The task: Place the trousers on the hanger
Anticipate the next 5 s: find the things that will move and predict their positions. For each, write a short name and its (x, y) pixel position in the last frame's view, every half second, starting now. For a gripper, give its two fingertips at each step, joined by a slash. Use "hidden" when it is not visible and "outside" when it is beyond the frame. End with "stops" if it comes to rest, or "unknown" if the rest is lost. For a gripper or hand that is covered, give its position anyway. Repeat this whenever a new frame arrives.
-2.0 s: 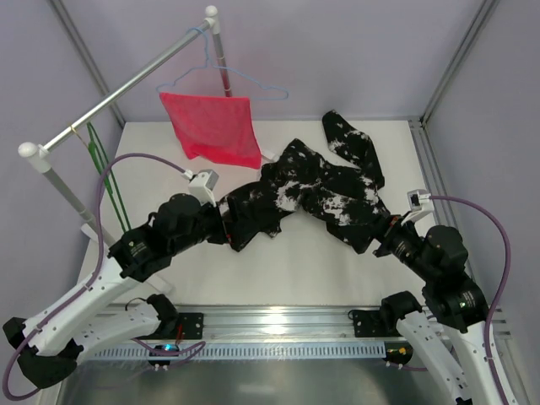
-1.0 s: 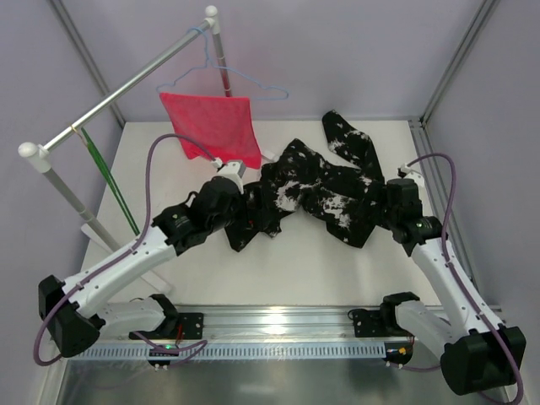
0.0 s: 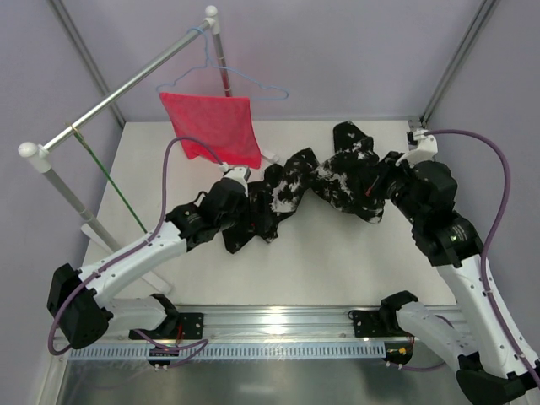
black and white patterned trousers: (309, 186) (310, 194) (309, 209) (309, 218) (309, 219) (300, 219) (290, 221) (290, 221) (309, 221) (327, 222) (330, 222)
robot's left gripper: (242, 218)/(270, 220) (246, 219)/(273, 223) (230, 206)/(260, 205) (258, 187)/(288, 190) (285, 215)/(296, 217) (268, 206)/(268, 206) (251, 210)/(251, 210) (249, 211)/(249, 211) (234, 209)/(234, 209) (235, 241)/(248, 239) (280, 191)/(300, 196)
robot's right gripper: (361, 168)/(361, 168) (362, 152)/(362, 152) (278, 225)/(287, 223) (352, 202)/(368, 208) (360, 223)/(377, 234) (370, 225)/(370, 225) (351, 207)/(363, 215) (327, 215)/(338, 218) (368, 216)/(368, 216) (396, 221)/(396, 221) (393, 224)/(394, 224)

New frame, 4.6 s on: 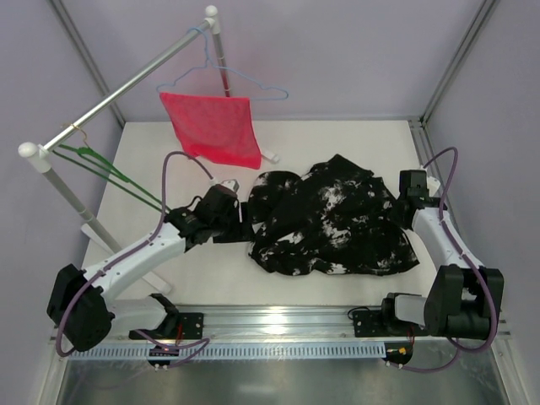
black and white patterned trousers: (331, 222) (329, 222) (328, 223) (327, 226) (339, 232) (338, 231) (338, 232) (339, 232) (339, 232) (332, 236) (320, 241)
robot's left gripper: (235, 237)/(254, 235) (297, 189)/(317, 197) (308, 211)/(325, 220) (295, 212)/(295, 212) (231, 226)/(231, 226) (211, 244)/(215, 244) (254, 193)/(277, 194) (291, 208)/(312, 211) (295, 212)/(300, 212) (264, 208)/(266, 208) (215, 218)/(230, 217)
robot's right gripper: (398, 222)/(398, 223) (392, 225)/(392, 225) (388, 226)/(388, 226) (392, 230)/(393, 230) (417, 230)/(417, 230) (428, 225)/(428, 225) (396, 190)/(409, 199) (352, 194)/(365, 198) (349, 201)/(361, 204) (339, 198)/(351, 201) (314, 208)/(317, 208)

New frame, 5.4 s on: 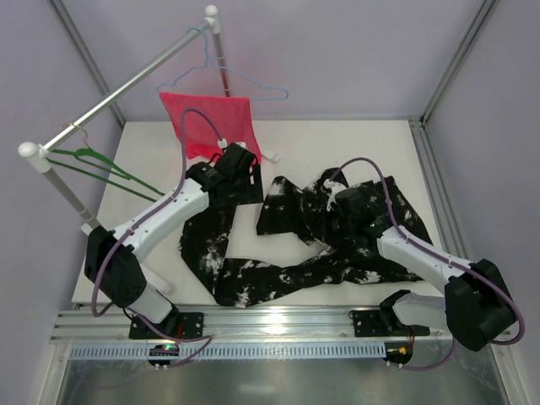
robot's left gripper: (236, 203)/(260, 200) (259, 202)/(284, 198) (267, 188)/(294, 179) (278, 207)/(279, 206) (262, 210)/(262, 210) (269, 216)/(269, 216) (261, 208)/(261, 208) (234, 207)/(236, 206) (226, 212)/(251, 208) (258, 188)/(279, 187) (263, 195)/(263, 195)
robot's right gripper: (314, 235)/(314, 235) (323, 247)/(324, 247) (325, 255)/(325, 255) (323, 221)/(340, 224) (378, 168)/(390, 179) (378, 182)/(387, 191) (389, 180)/(389, 180) (419, 157)/(419, 157) (434, 186)/(434, 186) (424, 191)/(424, 191) (422, 191)/(422, 191)

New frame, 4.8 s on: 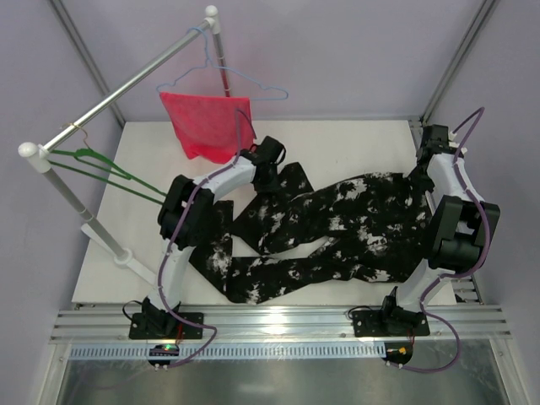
black and white patterned trousers: (324, 236) (322, 234) (322, 235) (324, 231) (324, 228) (324, 227) (324, 227) (324, 226) (327, 223) (332, 221) (334, 219)
robot's left gripper: (270, 195)/(274, 194) (219, 178)/(219, 178) (206, 188)/(206, 188) (206, 173)/(206, 173) (203, 168)/(203, 168) (192, 192)/(206, 185) (226, 183)/(246, 182) (229, 195)/(247, 196) (232, 195)/(250, 194) (248, 170)/(266, 169) (245, 180)/(261, 180)
robot's right gripper: (421, 190)/(421, 190) (418, 179)/(419, 180) (395, 188)/(405, 195) (401, 182)/(409, 187) (402, 177)/(412, 184) (375, 176)/(386, 182) (382, 164)/(394, 174) (409, 176)/(422, 187) (414, 176)/(415, 177) (424, 172)/(424, 172) (429, 171)/(429, 171)

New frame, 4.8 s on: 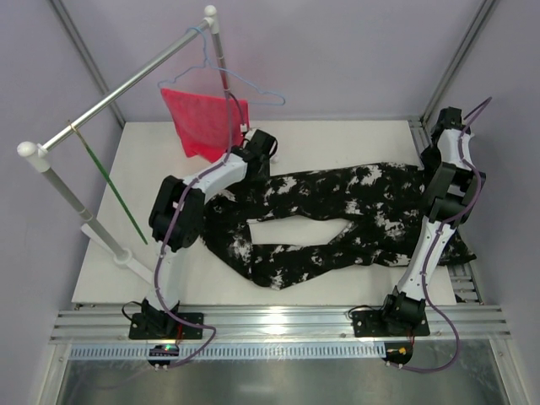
black and white patterned trousers: (334, 219) (334, 219) (332, 222) (331, 222) (329, 221) (329, 222) (329, 222) (327, 222) stops
robot's left gripper: (243, 177)/(261, 177) (245, 187)/(252, 187) (242, 193)/(242, 193) (221, 183)/(221, 183) (195, 166)/(195, 166) (178, 162)/(188, 160) (222, 179)/(222, 179) (206, 200)/(206, 200) (187, 202)/(187, 202) (172, 203)/(172, 203) (197, 204)/(197, 204)

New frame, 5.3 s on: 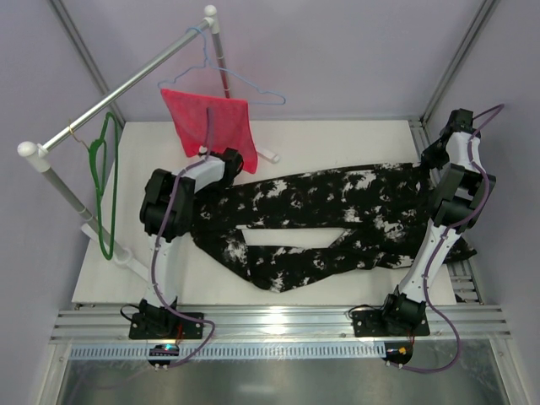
robot's left gripper: (189, 203)/(189, 203) (174, 203)/(174, 203) (180, 199)/(180, 199) (182, 210)/(182, 210) (166, 208)/(166, 208) (161, 210)/(161, 210) (174, 198)/(174, 198) (174, 189)/(175, 190) (202, 205)/(213, 205) (231, 230)/(249, 228) (242, 233)/(245, 233)
robot's right gripper: (425, 167)/(425, 168) (428, 169)/(428, 169) (428, 169)/(429, 169) (428, 169)/(428, 169) (429, 169)/(429, 169) (429, 169)/(429, 169) (429, 168)/(429, 168) (425, 164)/(431, 170) (411, 159)/(425, 171) (345, 225)/(361, 231) (333, 230)/(348, 234)

